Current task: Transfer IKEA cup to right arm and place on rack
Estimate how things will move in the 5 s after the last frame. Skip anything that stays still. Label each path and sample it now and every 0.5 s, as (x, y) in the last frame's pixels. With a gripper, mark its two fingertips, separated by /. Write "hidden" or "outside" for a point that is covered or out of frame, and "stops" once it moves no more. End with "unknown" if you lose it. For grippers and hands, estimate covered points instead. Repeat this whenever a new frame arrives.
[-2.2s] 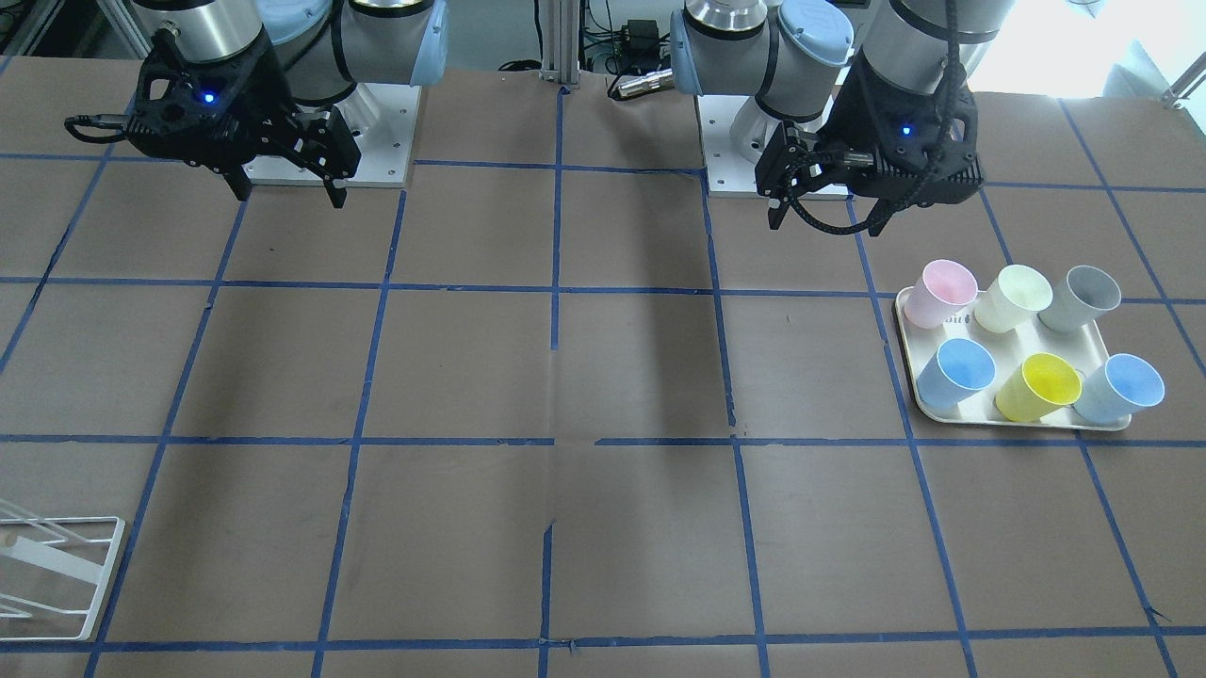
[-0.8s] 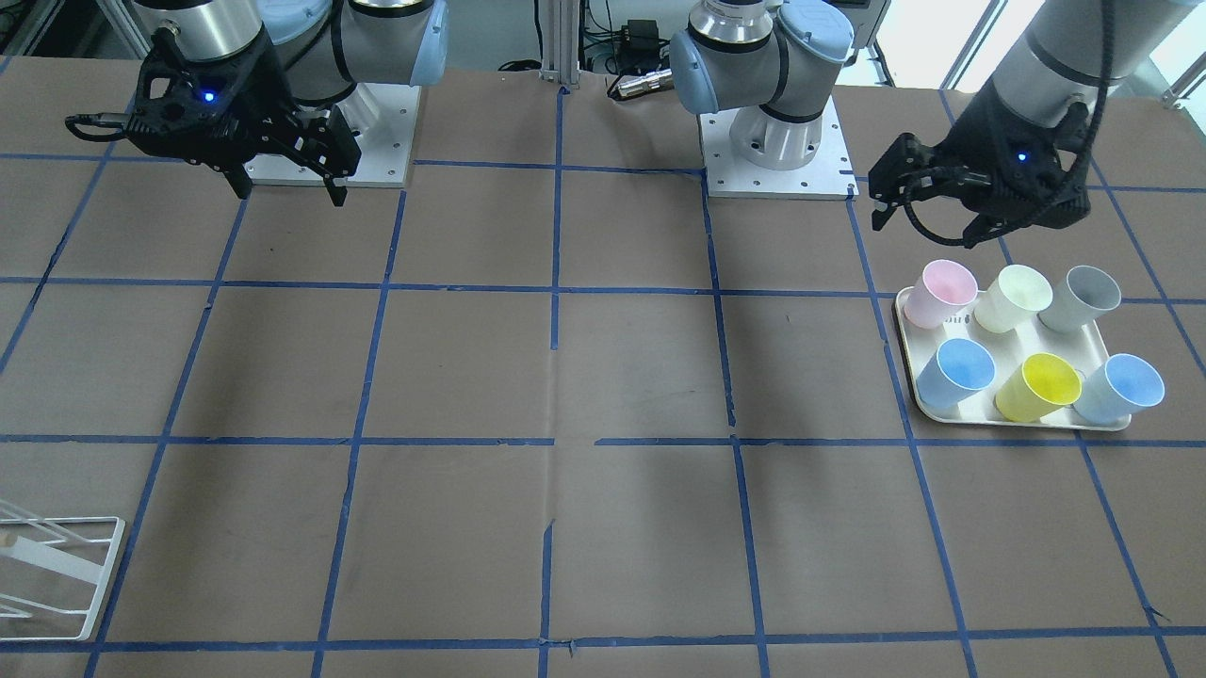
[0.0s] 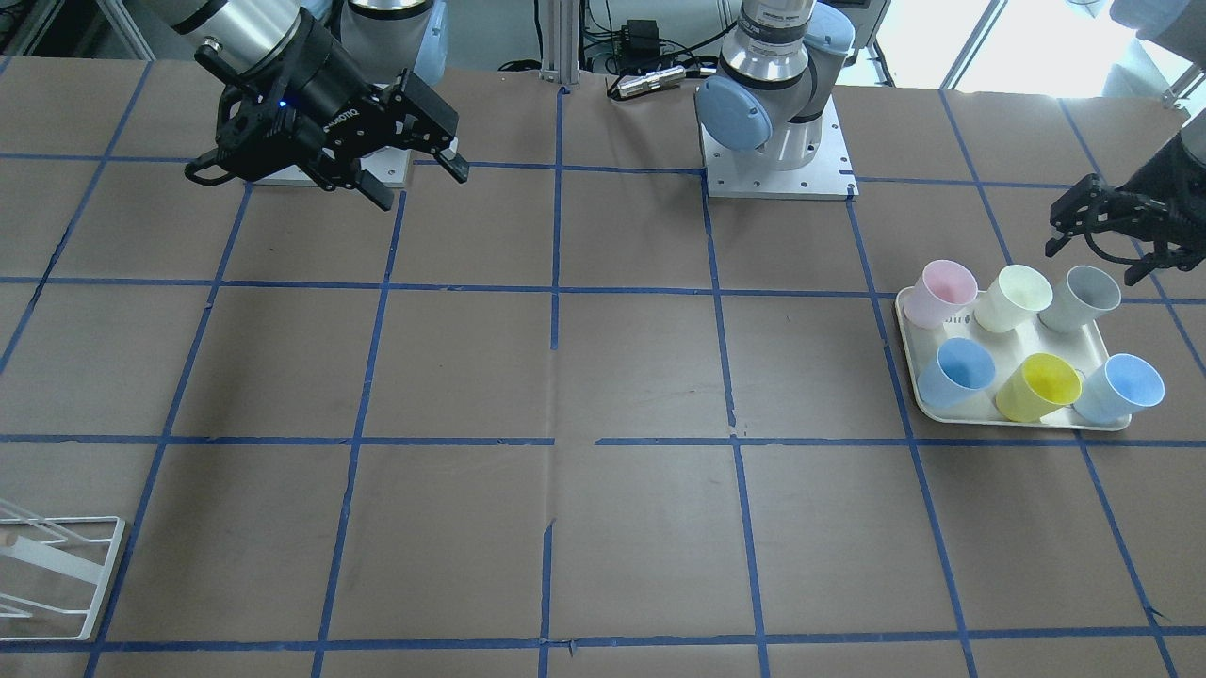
white plastic cup: (1014, 298) (1014, 298) (1014, 298) (1014, 298) (1014, 298) (1014, 295) (1017, 286) (1019, 277) (978, 244) (865, 209) (727, 176)
robot's left gripper: (1129, 286)/(1057, 259) (1110, 314)/(1047, 283) (1089, 313)/(1030, 284) (1081, 315)/(1024, 285) (1080, 317)/(1025, 289) (1058, 316)/(1029, 301) (1041, 307)/(1039, 306) (1052, 288)/(1050, 287) (1030, 254)/(1028, 253) (892, 235)/(891, 234) (750, 204)/(750, 202)
robot's right gripper: (483, 167)/(421, 199) (494, 154)/(463, 203) (501, 151)/(493, 202) (499, 138)/(504, 193) (496, 132)/(509, 192) (496, 130)/(511, 193) (497, 133)/(511, 196) (495, 137)/(511, 199) (493, 143)/(510, 204) (494, 147)/(510, 207) (496, 155)/(511, 212)

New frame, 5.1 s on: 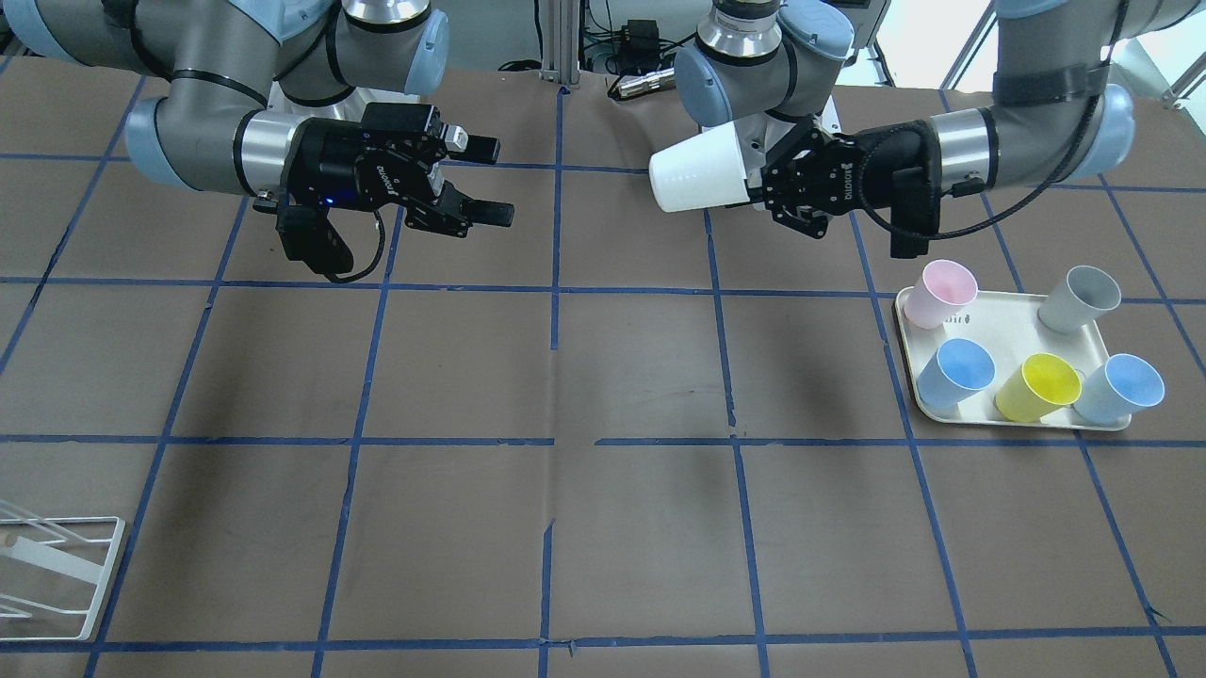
white plastic cup: (699, 169) (627, 150) (559, 132) (543, 131) (532, 129) (529, 127) (526, 125) (524, 124) (523, 123) (485, 138) (386, 172)
robot's left gripper: (723, 198)/(722, 196) (611, 174)/(611, 172) (568, 164)/(567, 162) (555, 165)/(555, 163) (549, 163)/(549, 161) (545, 159)/(545, 157) (544, 156)/(544, 154) (544, 157)/(544, 155) (544, 159)/(544, 154) (550, 179)/(547, 130) (563, 189)/(559, 123)
robot's right gripper: (496, 156)/(511, 212) (496, 157)/(510, 213) (496, 155)/(511, 209) (498, 157)/(511, 208) (501, 140)/(512, 191) (504, 122)/(514, 173) (506, 104)/(517, 156) (506, 115)/(515, 157) (504, 121)/(513, 156) (468, 131)/(480, 167) (361, 170)/(363, 200)

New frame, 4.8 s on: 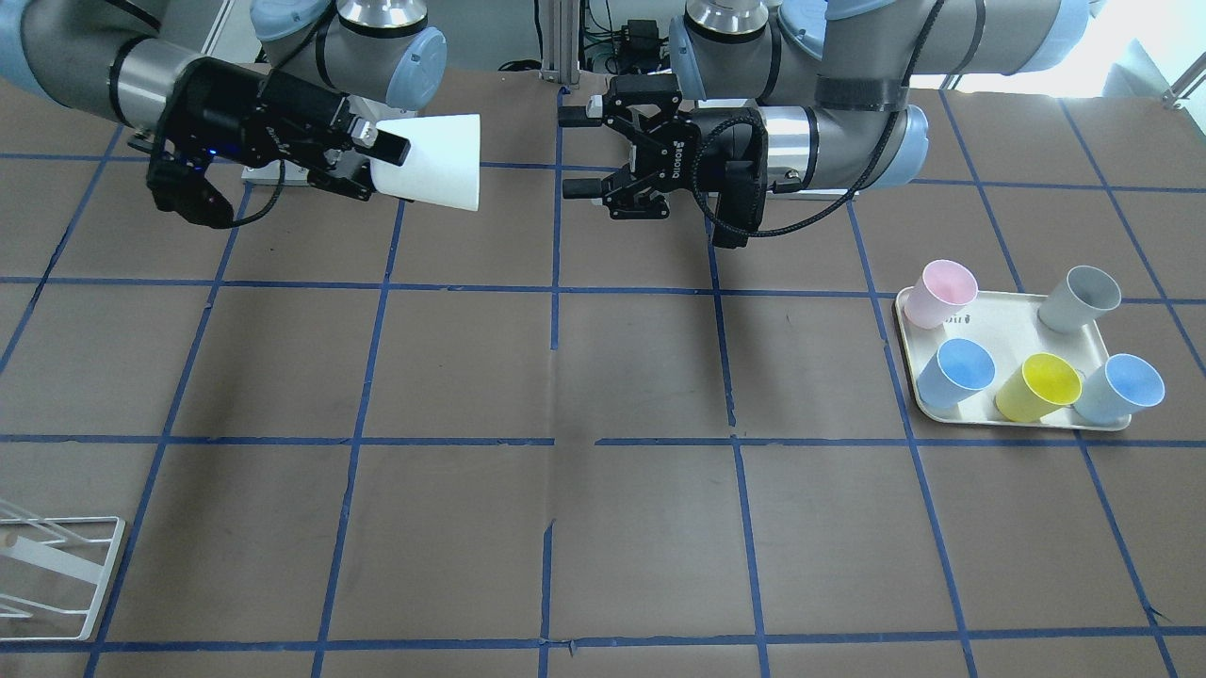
white plastic cup: (430, 160) (303, 194) (207, 243) (131, 301) (54, 358) (18, 401) (11, 433) (4, 463) (11, 473) (18, 483) (25, 490)
robot's left gripper: (559, 186)/(555, 122) (573, 206)/(564, 143) (623, 289)/(589, 248) (725, 369)/(665, 350) (788, 320)/(707, 308) (845, 257)/(751, 251) (889, 246)/(798, 247) (888, 251)/(799, 253) (876, 257)/(784, 257) (873, 259)/(780, 258) (862, 249)/(771, 247)
robot's right gripper: (397, 162)/(406, 193) (297, 178)/(277, 204) (206, 231)/(157, 251) (107, 307)/(41, 324) (28, 358)/outside (12, 403)/outside (7, 425)/outside (2, 444)/outside (11, 450)/outside (20, 465)/outside (31, 477)/outside

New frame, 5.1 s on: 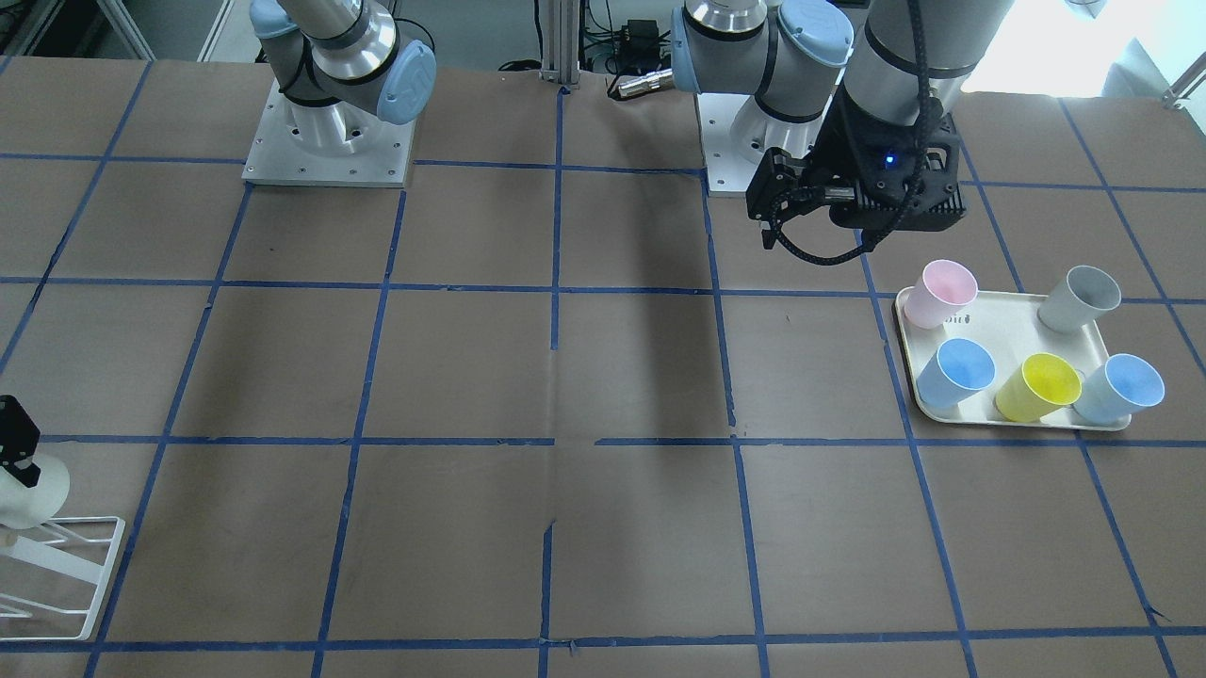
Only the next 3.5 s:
robot's right gripper: (33, 478)/outside (42, 481)/outside (49, 475)/outside (40, 435)/outside (113, 283)/(21, 288) (264, 232)/(175, 226) (344, 190)/(256, 183) (347, 165)/(260, 159)

